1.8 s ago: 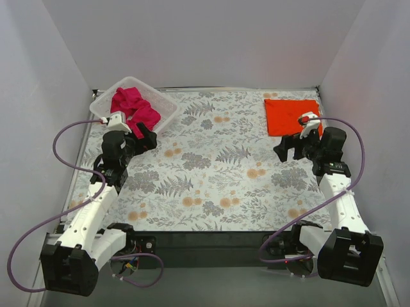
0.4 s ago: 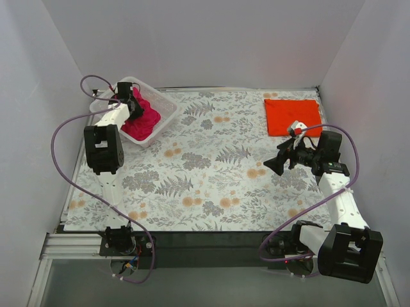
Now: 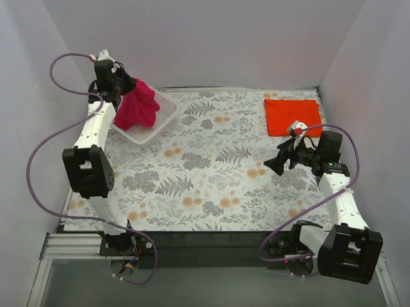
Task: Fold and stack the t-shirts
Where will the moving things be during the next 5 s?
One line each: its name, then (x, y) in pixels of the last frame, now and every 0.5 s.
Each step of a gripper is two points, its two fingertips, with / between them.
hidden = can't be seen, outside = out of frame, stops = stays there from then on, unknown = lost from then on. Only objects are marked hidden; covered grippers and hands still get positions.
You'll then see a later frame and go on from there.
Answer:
magenta t-shirt: (137, 107) (162, 100) (177, 122) (206, 156) (214, 174) (215, 177) (215, 177) (225, 173) (236, 172) (239, 173) (240, 162)
robot's left gripper: (135, 83)/(137, 81) (151, 43)/(153, 42) (171, 82)/(172, 83) (202, 135)/(203, 135) (219, 166)/(225, 167) (184, 153)/(205, 160) (157, 156)/(182, 159) (165, 157)/(189, 163) (191, 160)/(207, 175) (211, 153)/(222, 167) (217, 163)/(218, 164)
robot's right gripper: (264, 161)/(277, 147) (264, 161)/(277, 147) (266, 160)/(279, 146) (267, 160)/(281, 146) (267, 161)/(280, 147) (239, 185)/(241, 164) (220, 185)/(218, 171) (242, 160)/(242, 159) (278, 155)/(279, 155) (276, 155)/(277, 154) (276, 150)/(277, 149)

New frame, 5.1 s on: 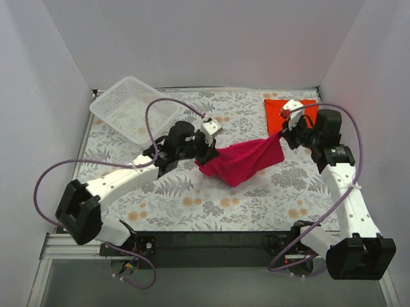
magenta t-shirt: (241, 159) (263, 129) (243, 149) (224, 168) (212, 180) (212, 180) (212, 180) (216, 177) (222, 173) (228, 169) (227, 155)
robot's left gripper: (219, 153)/(220, 155) (220, 139)/(222, 141) (209, 175)/(210, 177) (183, 177)/(191, 173) (181, 165)/(198, 166) (180, 174)/(196, 183) (183, 181)/(191, 186) (186, 172)/(188, 173) (177, 147)/(180, 147) (173, 138)/(176, 138) (147, 112)/(150, 112)
robot's right gripper: (279, 132)/(280, 131) (298, 70)/(300, 69) (263, 126)/(263, 125) (222, 129)/(222, 128) (235, 146)/(248, 130) (236, 179)/(241, 164) (237, 180)/(243, 170) (252, 159)/(253, 158) (283, 153)/(284, 153) (299, 158)/(300, 158) (306, 131)/(307, 130)

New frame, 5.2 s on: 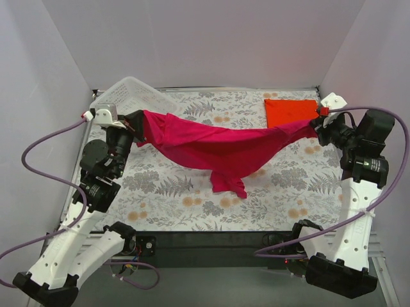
magenta t-shirt: (224, 146) (234, 135) (243, 123) (253, 112) (224, 129) (225, 153) (228, 157) (230, 160) stops
robot's left gripper: (140, 109)/(143, 109) (130, 115)/(133, 115) (147, 116)/(149, 116) (175, 78)/(177, 78) (169, 113)/(171, 114) (188, 165)/(190, 165) (176, 166)/(190, 168) (172, 175)/(188, 170) (194, 197)/(211, 197) (208, 188)/(223, 193) (204, 182)/(219, 190)
robot's right gripper: (309, 121)/(310, 120) (325, 97)/(327, 96) (327, 91)/(329, 90) (330, 53)/(332, 52) (299, 132)/(300, 130) (283, 190)/(283, 189) (279, 199)/(282, 176) (268, 172)/(276, 166) (278, 174)/(288, 168) (276, 176)/(284, 172) (277, 176)/(284, 172)

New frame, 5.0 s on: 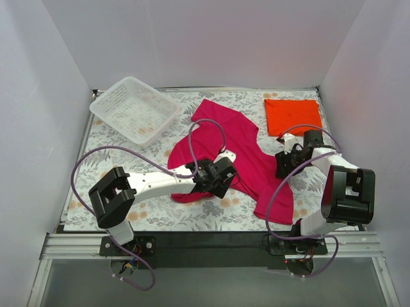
magenta t-shirt: (231, 161) (231, 161) (234, 162) (237, 163) (240, 171) (235, 176) stops
robot's left gripper: (206, 182)/(220, 190) (218, 184)/(227, 191) (211, 194)/(213, 196) (201, 212)/(202, 215) (200, 220)/(198, 231) (181, 159)/(203, 170) (170, 153)/(188, 151) (191, 120)/(201, 121) (176, 117)/(196, 117) (158, 132)/(179, 129) (178, 117)/(195, 117)
robot's right gripper: (277, 176)/(284, 172) (277, 176)/(284, 172) (279, 174)/(281, 173) (295, 168)/(295, 168) (302, 171)/(305, 170) (290, 160)/(298, 154) (273, 157)/(277, 154) (273, 151)/(274, 150) stops

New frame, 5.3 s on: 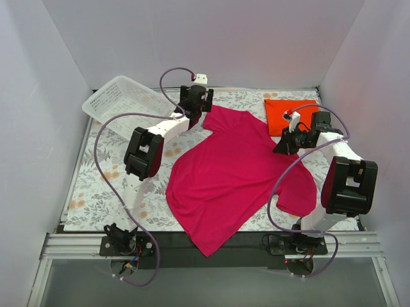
white plastic basket: (127, 108) (123, 108) (117, 110) (112, 113) (110, 115) (113, 115) (113, 115) (117, 116) (114, 113) stops
robot's left gripper: (186, 100)/(204, 102) (172, 96)/(191, 100) (161, 110)/(179, 116) (149, 115)/(171, 118) (139, 115)/(163, 113) (135, 113)/(151, 102) (142, 122)/(146, 120) (143, 131)/(147, 131) (137, 124)/(155, 125) (162, 146)/(174, 142) (169, 176)/(183, 172)
robot's right gripper: (273, 151)/(274, 150) (273, 152)/(273, 152) (273, 151)/(273, 151) (273, 151)/(273, 150) (272, 150)/(273, 150) (273, 150)/(273, 149) (273, 150)/(273, 149) (273, 150)/(273, 149) (271, 152)/(275, 148) (262, 149)/(266, 144) (271, 151)/(276, 148)

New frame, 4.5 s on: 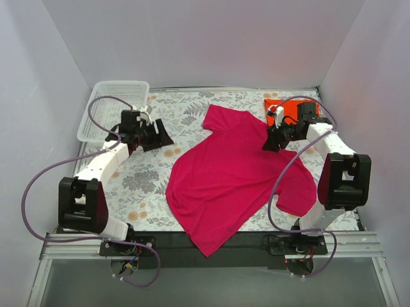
robot's left gripper: (162, 146)/(174, 142) (169, 176)/(183, 172) (175, 176)/(177, 175) (162, 158)/(164, 158) (173, 172)/(176, 172) (159, 176)/(177, 176) (162, 170)/(176, 169) (166, 166)/(168, 165) (154, 164)/(160, 157) (151, 153)/(167, 156) (149, 166)/(162, 177)
robot's right gripper: (262, 148)/(266, 144) (271, 151)/(276, 148) (273, 151)/(276, 150) (273, 157)/(274, 156) (288, 180)/(291, 178) (278, 158)/(285, 151) (272, 159)/(278, 153) (272, 159)/(277, 154) (271, 159)/(277, 154) (268, 160)/(274, 154) (267, 160)/(272, 154)

